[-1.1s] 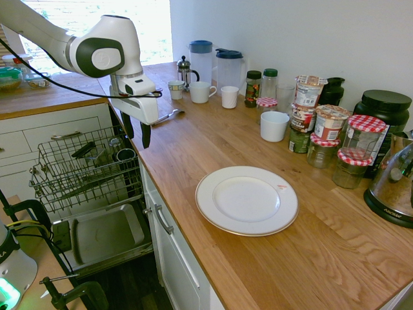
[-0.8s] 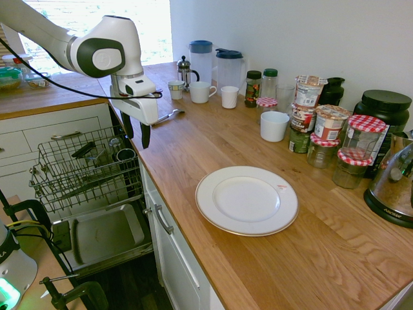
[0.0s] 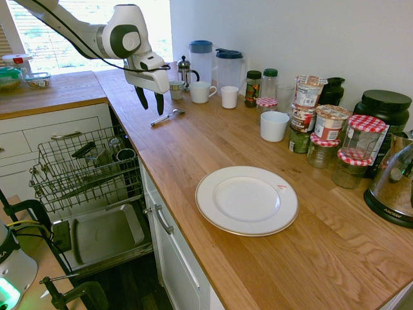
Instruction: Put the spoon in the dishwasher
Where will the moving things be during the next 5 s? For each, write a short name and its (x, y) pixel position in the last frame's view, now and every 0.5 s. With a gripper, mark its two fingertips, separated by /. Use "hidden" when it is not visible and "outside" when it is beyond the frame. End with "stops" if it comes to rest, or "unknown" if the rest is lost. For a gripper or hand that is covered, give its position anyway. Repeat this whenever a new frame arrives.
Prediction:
metal spoon: (168, 117) (168, 117) (168, 117) (168, 117) (168, 117) (166, 113) (165, 109) (147, 111) (120, 117) (92, 123) (79, 144)
gripper: (161, 114)/(148, 109) (176, 116)/(163, 111) (180, 118)/(168, 114) (179, 118)/(167, 114) (177, 118)/(169, 115) (175, 118)/(172, 116) (175, 115)/(175, 115) (151, 101)/(151, 101) (131, 101)/(131, 101) (102, 117)/(102, 117) (83, 144)/(83, 144)

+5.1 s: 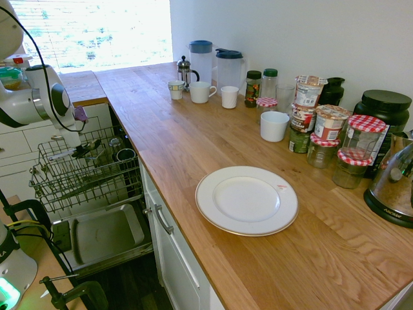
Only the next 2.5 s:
metal spoon: (76, 150) (82, 166) (81, 170) (82, 178) (83, 186) (83, 186)
gripper: (81, 151)/(81, 151) (86, 168)/(86, 168) (85, 172)/(85, 172) (85, 176)/(85, 176) (87, 176)/(87, 174) (88, 168)/(86, 161)

